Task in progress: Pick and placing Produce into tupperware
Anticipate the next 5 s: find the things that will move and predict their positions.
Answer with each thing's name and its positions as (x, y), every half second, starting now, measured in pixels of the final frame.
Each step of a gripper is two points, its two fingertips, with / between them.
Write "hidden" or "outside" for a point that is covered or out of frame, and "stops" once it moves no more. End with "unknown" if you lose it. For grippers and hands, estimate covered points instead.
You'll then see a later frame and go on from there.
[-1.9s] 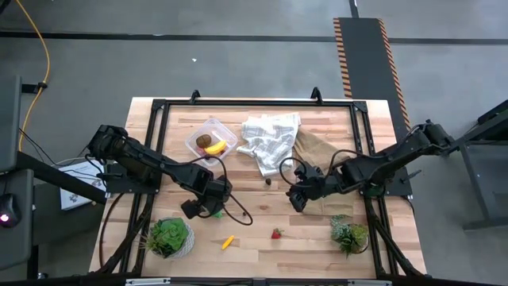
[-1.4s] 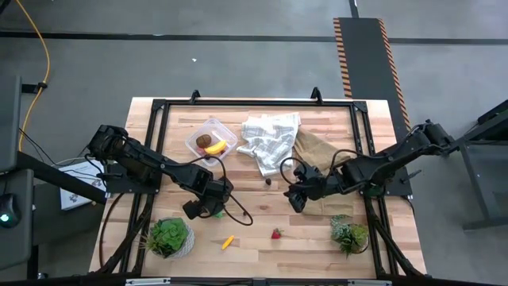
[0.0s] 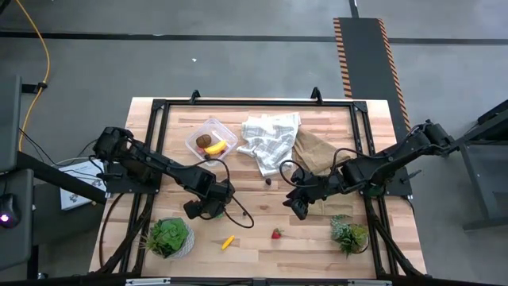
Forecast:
green toy fruit: (217, 212) (217, 212) (217, 212) hidden hidden hidden (231, 158) (227, 145) (221, 128) (220, 130) (219, 132)
robot's left gripper: (223, 202)/(207, 212) (222, 202)/(207, 211) (219, 204)/(210, 210) (219, 204)/(210, 210) (228, 203)/(220, 210) (228, 190)/(221, 199) (231, 160)/(227, 170) (220, 135)/(221, 144) (214, 128)/(217, 136) (208, 139)/(211, 147) (211, 138)/(214, 145)

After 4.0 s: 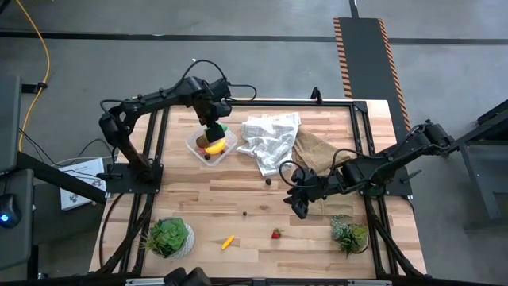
robot's left gripper: (214, 128)/(217, 136) (208, 139)/(211, 147) (211, 138)/(214, 145) (212, 136)/(215, 144) (212, 136)/(216, 145) (208, 134)/(212, 145) (201, 126)/(205, 138) (193, 157)/(196, 169) (194, 174)/(198, 186) (195, 183)/(199, 196) (194, 184)/(197, 198)
robot's right gripper: (284, 201)/(287, 194) (284, 199)/(287, 193) (283, 199)/(287, 193) (283, 199)/(287, 192) (283, 199)/(287, 192) (283, 196)/(286, 190) (276, 191)/(280, 185) (279, 209)/(282, 203) (292, 229)/(293, 222) (284, 230)/(285, 222) (284, 232)/(285, 224)

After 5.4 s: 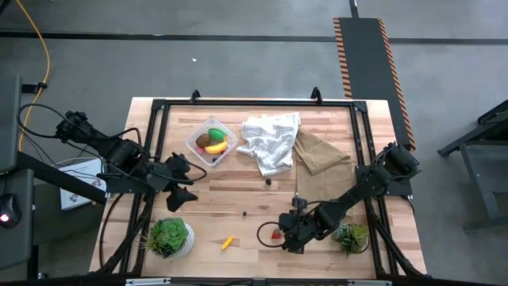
red strawberry: (277, 234) (277, 234) (277, 234) (277, 234) (277, 234) (276, 234) (270, 232) (253, 219) (234, 199) (227, 185) (225, 174)
robot's left gripper: (194, 185)/(197, 198) (194, 185)/(197, 198) (194, 185)/(197, 198) (194, 184)/(197, 198) (194, 185)/(197, 199) (194, 185)/(198, 199) (193, 188)/(197, 201) (194, 189)/(197, 202) (194, 189)/(196, 202) (201, 180)/(200, 197) (206, 170)/(205, 189)
robot's right gripper: (285, 230)/(286, 222) (283, 236)/(283, 228) (283, 235)/(284, 228) (282, 233)/(283, 228) (281, 232)/(282, 229) (281, 231)/(281, 231) (277, 232)/(277, 232) (258, 220)/(258, 220) (237, 196)/(237, 196) (234, 184)/(234, 184) (232, 173)/(232, 173)

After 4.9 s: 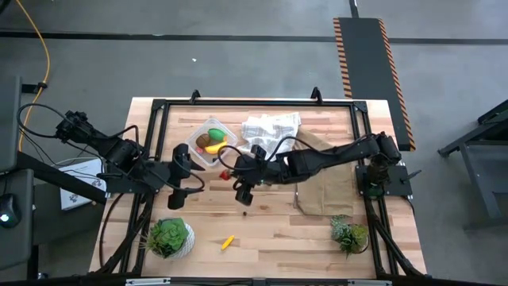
robot's left gripper: (205, 171)/(204, 190) (208, 161)/(208, 181) (212, 162)/(212, 182) (218, 158)/(219, 177) (220, 163)/(220, 183) (218, 157)/(219, 176) (213, 158)/(213, 173) (214, 162)/(214, 175) (218, 164)/(218, 179) (220, 166)/(220, 180) (222, 167)/(222, 181)

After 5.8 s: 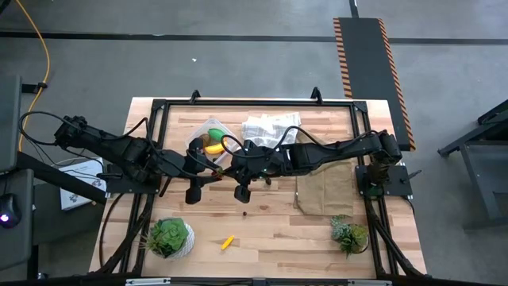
red strawberry: (217, 172) (217, 172) (216, 161) (214, 141) (212, 131) hidden hidden hidden (213, 142) stops
robot's left gripper: (222, 170)/(221, 179) (222, 169)/(221, 178) (218, 164)/(219, 173) (217, 138)/(219, 145) (211, 129)/(214, 134) (212, 140)/(214, 144) (212, 141)/(216, 146) (212, 142)/(216, 150) (212, 142)/(214, 147) (200, 135)/(202, 141) (190, 154)/(192, 161)
robot's right gripper: (224, 173)/(224, 173) (224, 175)/(225, 169) (243, 183)/(245, 174) (258, 195)/(260, 186) (266, 200)/(269, 193) (267, 205)/(270, 198) (267, 205)/(270, 198) (267, 205)/(271, 198) (267, 204)/(271, 197) (265, 182)/(269, 175) (277, 172)/(281, 168)

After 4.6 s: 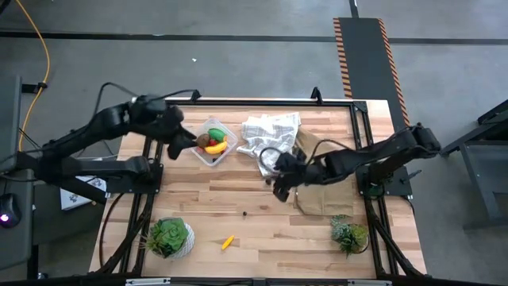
robot's left gripper: (196, 138)/(198, 144) (192, 159)/(193, 166) (202, 184)/(205, 192) (199, 191)/(202, 199) (199, 192)/(201, 201) stops
robot's right gripper: (269, 176)/(273, 169) (277, 172)/(281, 169) (277, 176)/(283, 171) (270, 179)/(275, 175) (267, 181)/(275, 177) (268, 185)/(276, 180) (259, 181)/(266, 176) (258, 175)/(266, 169) (264, 182)/(272, 177) stops

